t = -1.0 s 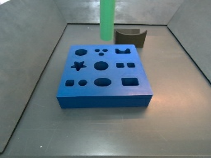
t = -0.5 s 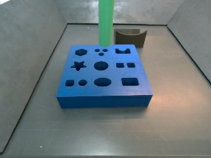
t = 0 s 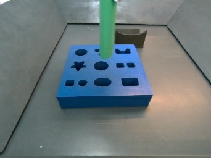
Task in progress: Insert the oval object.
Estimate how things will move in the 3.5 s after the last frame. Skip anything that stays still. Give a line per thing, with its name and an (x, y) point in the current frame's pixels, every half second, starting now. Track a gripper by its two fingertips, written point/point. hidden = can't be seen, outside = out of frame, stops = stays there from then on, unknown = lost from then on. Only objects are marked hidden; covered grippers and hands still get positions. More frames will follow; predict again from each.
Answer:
green oval peg: (107, 21) (106, 31) (105, 37) (103, 46) (102, 54) (104, 58) (104, 66) (103, 72)
gripper: (117, 1)/outside (113, 17)/(98, 12) (107, 26)/(99, 19) (102, 41)/(100, 32) (100, 47)/(100, 38) (101, 48)/(103, 38) (101, 59)/(103, 50) (101, 67)/(103, 58)

